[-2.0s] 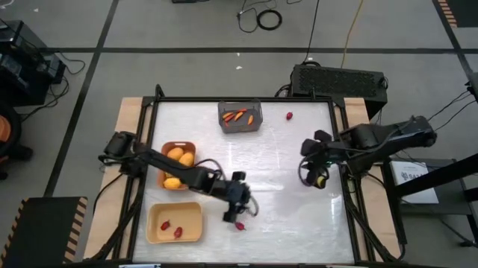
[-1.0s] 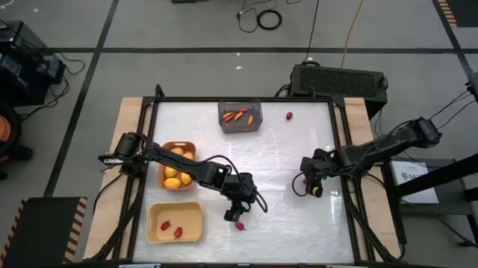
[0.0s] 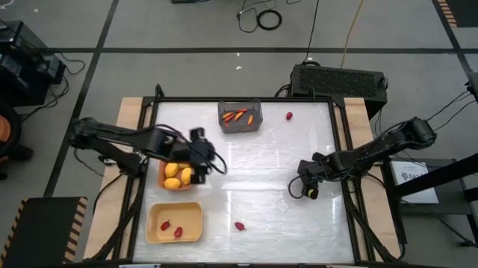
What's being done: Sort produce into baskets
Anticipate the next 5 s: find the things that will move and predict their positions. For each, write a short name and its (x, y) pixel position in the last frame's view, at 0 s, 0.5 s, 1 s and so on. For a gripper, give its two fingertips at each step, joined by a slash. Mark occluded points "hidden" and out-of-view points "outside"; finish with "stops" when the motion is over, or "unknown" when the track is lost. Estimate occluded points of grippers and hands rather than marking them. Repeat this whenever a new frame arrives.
red strawberry: hidden hidden hidden (217, 201) (209, 208) (200, 214) (194, 218) stops
robot's left gripper: (215, 152)/(216, 165) (200, 142)/(203, 154) (202, 147)/(205, 159) (201, 142)/(203, 155) (198, 141)/(200, 153) (196, 140)/(199, 152) (196, 136)/(199, 148) (198, 133)/(202, 144) stops
robot's right gripper: (304, 183)/(307, 175) (280, 184)/(281, 182) (249, 187)/(248, 184) (205, 212)/(204, 209) (189, 222)/(186, 218) (191, 217)/(184, 210) (214, 187)/(211, 181) (258, 134)/(259, 130) (287, 113)/(293, 112) (282, 110)/(293, 108) (283, 118)/(292, 115)

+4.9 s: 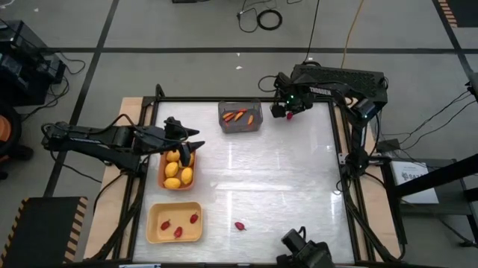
red strawberry: (289, 115) (289, 116) hidden hidden (220, 197) (197, 215) (193, 217) (195, 212) stops
robot's left gripper: (200, 132)/(205, 142) (200, 132)/(205, 142) (200, 132)/(205, 142) (195, 132)/(200, 143) (192, 134)/(196, 145) (193, 141)/(197, 151) (194, 147)/(197, 158) (190, 148)/(192, 160) (194, 147)/(195, 159) stops
robot's right gripper: (282, 117)/(292, 114) (286, 117)/(291, 116) (285, 123)/(289, 121) (257, 160)/(258, 155) (219, 200)/(218, 194) (199, 220)/(197, 214) (182, 217)/(180, 208) (190, 217)/(189, 203) (224, 223)/(231, 211) (233, 230)/(241, 220) (238, 227)/(245, 220)

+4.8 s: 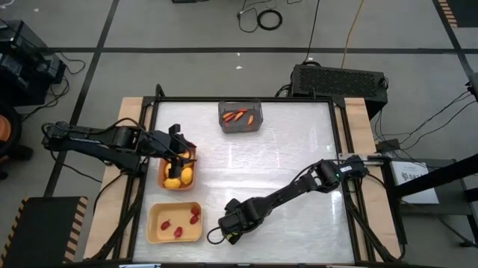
red strawberry: hidden hidden hidden hidden (184, 211) (179, 217) (176, 222) stops
robot's left gripper: (197, 147)/(197, 160) (197, 147)/(197, 160) (195, 148)/(195, 160) (192, 151)/(192, 163) (193, 151)/(193, 163) (195, 151)/(195, 163) (210, 151)/(208, 165) (211, 133)/(210, 148) (189, 121)/(189, 135) (182, 127)/(182, 138) (180, 130)/(180, 138)
robot's right gripper: (237, 228)/(246, 219) (236, 228)/(239, 224) (214, 216)/(216, 213) (186, 207)/(187, 202) (180, 213)/(181, 206) (186, 214)/(188, 204) (211, 190)/(211, 186) (245, 146)/(245, 146) (272, 136)/(272, 136) (284, 147)/(284, 147) (292, 152)/(292, 152)

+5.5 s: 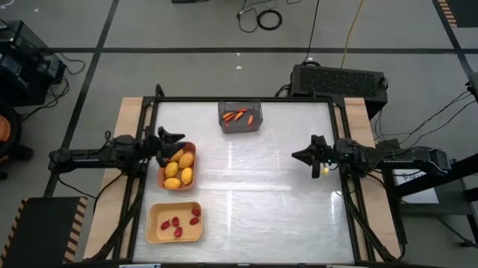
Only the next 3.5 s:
robot's right gripper: (291, 155)/(291, 155) (292, 164)/(292, 164) stops

